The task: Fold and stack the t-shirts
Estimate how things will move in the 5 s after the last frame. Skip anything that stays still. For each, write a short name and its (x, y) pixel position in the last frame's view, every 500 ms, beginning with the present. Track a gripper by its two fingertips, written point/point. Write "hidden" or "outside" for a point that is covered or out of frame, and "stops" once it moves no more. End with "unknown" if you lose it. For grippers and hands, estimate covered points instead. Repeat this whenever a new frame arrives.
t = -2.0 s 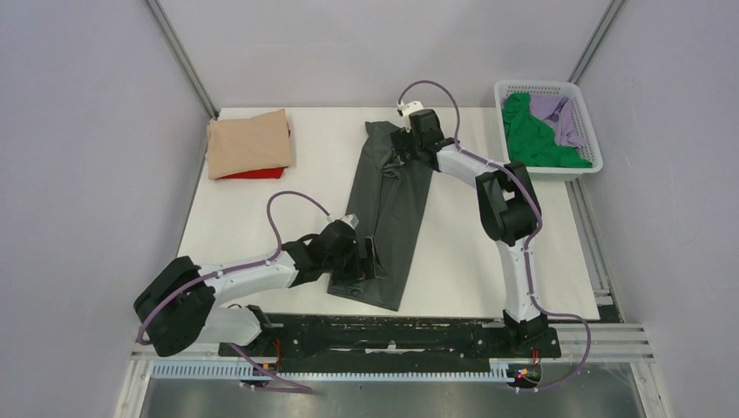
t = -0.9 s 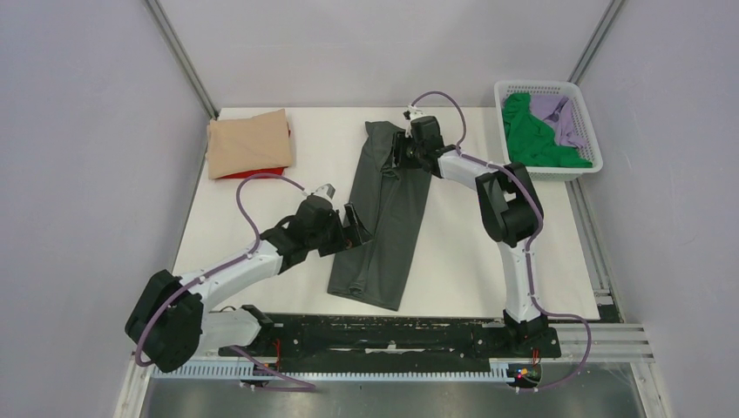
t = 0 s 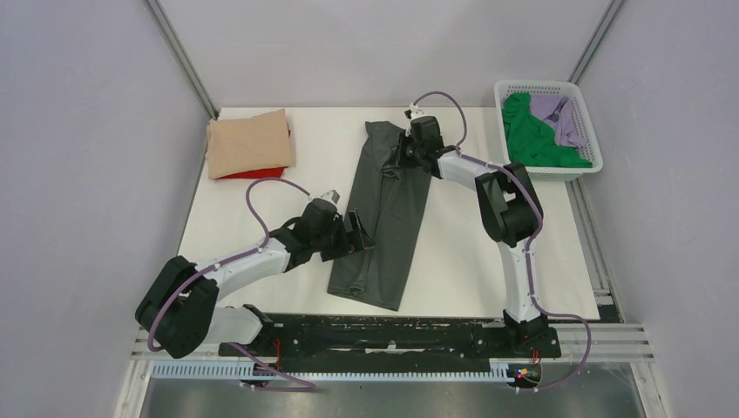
robot's left gripper: (348, 252)/(374, 244) (348, 255)/(374, 247) (349, 254)/(374, 247) (348, 255)/(374, 247) (348, 256)/(373, 248) (345, 260)/(371, 252) (349, 264)/(374, 258) (360, 259)/(384, 255) (364, 263)/(388, 260) (361, 267)/(384, 263) (358, 270)/(382, 266)
robot's right gripper: (393, 159)/(394, 159) (391, 161)/(400, 160) (389, 165)/(398, 165) (386, 166)/(386, 166) (396, 159)/(396, 159) (409, 165)/(421, 162) (387, 152)/(413, 147) (370, 149)/(395, 143) (386, 161)/(412, 156) (399, 168)/(426, 164) (404, 178)/(431, 175)

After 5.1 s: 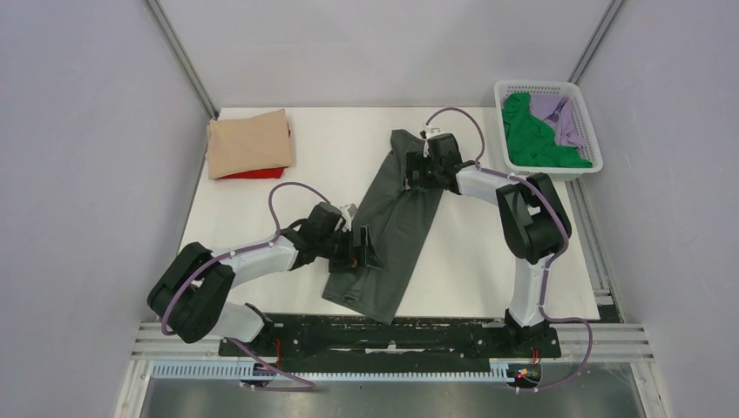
dark grey t-shirt: (389, 226) (389, 229) (388, 229) (388, 229) (388, 229) (386, 230) (384, 232) (383, 232) (383, 231) (377, 209) (375, 201)
robot's left gripper: (358, 270)/(381, 267) (354, 272)/(379, 269) (353, 274)/(377, 270) (353, 274)/(377, 270) (353, 274)/(377, 270) (350, 276)/(375, 272) (345, 277)/(370, 274) (344, 276)/(369, 273) (343, 280)/(368, 277) (353, 271)/(376, 267) (343, 266)/(368, 263)
robot's right gripper: (406, 182)/(433, 179) (410, 174)/(438, 170) (409, 164)/(432, 156) (405, 157)/(418, 146) (409, 153)/(409, 153) (404, 134)/(404, 133) (397, 147)/(421, 135) (370, 177)/(392, 167) (378, 190)/(401, 184) (357, 158)/(379, 153) (370, 155)/(393, 146)

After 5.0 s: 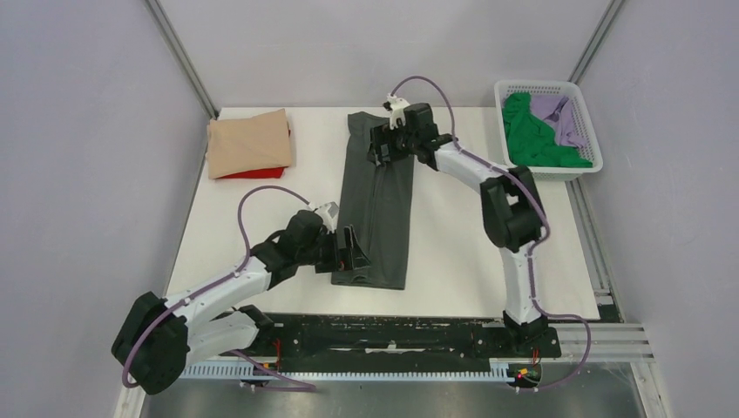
dark grey t-shirt: (375, 201) (375, 201) (375, 201) (375, 202) (373, 207) (375, 192) (376, 181) (376, 177) stops
robot's left gripper: (345, 266)/(369, 263) (325, 275)/(350, 268) (330, 278)/(342, 274) (340, 275)/(340, 275) (334, 284)/(334, 284) (347, 240)/(347, 240) (347, 192)/(347, 192) (348, 175)/(348, 175) (331, 167)/(359, 158) (321, 215)/(349, 207) (332, 224)/(347, 218)
robot's right gripper: (368, 157)/(391, 149) (399, 242)/(424, 229) (396, 297)/(414, 280) (400, 284)/(403, 281) (400, 295)/(400, 295) (399, 250)/(399, 250) (399, 199)/(399, 199) (407, 182)/(407, 182) (395, 171)/(424, 165) (395, 222)/(420, 212) (397, 233)/(413, 226)

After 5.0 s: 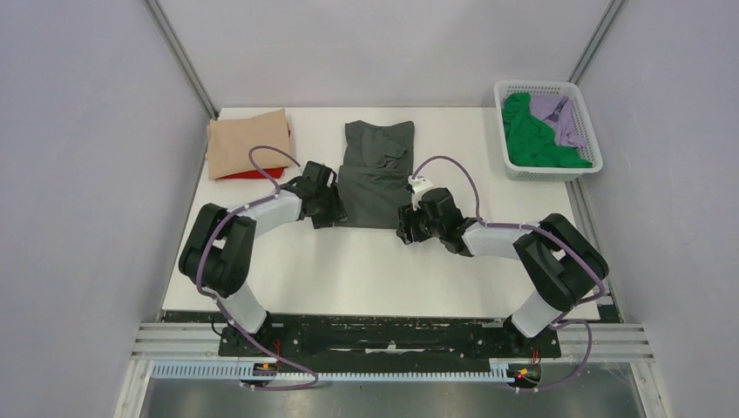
dark grey t-shirt: (376, 174) (376, 174) (378, 205) (377, 221) (376, 220) (378, 212) (379, 208) (379, 208) (383, 213) (394, 236) (394, 235)
robot's left gripper: (333, 224)/(347, 219) (346, 219)/(346, 219) (333, 231)/(333, 231) (326, 223)/(326, 223) (341, 194)/(341, 194) (352, 176)/(352, 176) (341, 174)/(367, 165) (362, 171)/(385, 162) (360, 182)/(383, 171) (355, 215)/(381, 208) (338, 224)/(367, 217)
robot's right gripper: (397, 232)/(412, 225) (401, 225)/(402, 225) (393, 259)/(393, 258) (390, 264)/(390, 264) (409, 225)/(410, 225) (417, 201)/(417, 201) (413, 188)/(430, 187) (393, 190)/(410, 183) (395, 198)/(414, 196) (403, 219)/(423, 214) (435, 205)/(463, 201)

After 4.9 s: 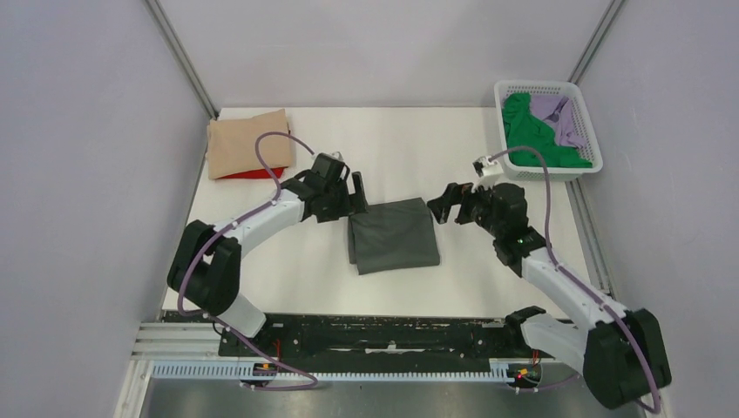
dark grey t-shirt: (394, 236) (395, 235) (381, 223) (337, 188) (293, 150) (281, 138) (272, 133) (266, 135) (258, 135) (250, 134) (248, 134)
robot's left gripper: (340, 217)/(368, 210) (352, 238)/(372, 234) (368, 222)/(368, 222) (312, 171)/(312, 171) (279, 127)/(279, 127) (270, 110)/(270, 110) (260, 106)/(260, 106) (250, 108)/(250, 108) (236, 118)/(236, 118) (215, 116)/(232, 121) (224, 107)/(255, 108)
robot's right gripper: (428, 202)/(455, 196) (447, 212)/(477, 211) (450, 212)/(481, 211) (454, 215)/(486, 214) (454, 218)/(486, 217) (454, 219)/(486, 217) (455, 217)/(487, 216) (459, 215)/(492, 214) (465, 215)/(499, 215) (467, 213)/(501, 213) (471, 208)/(506, 210)

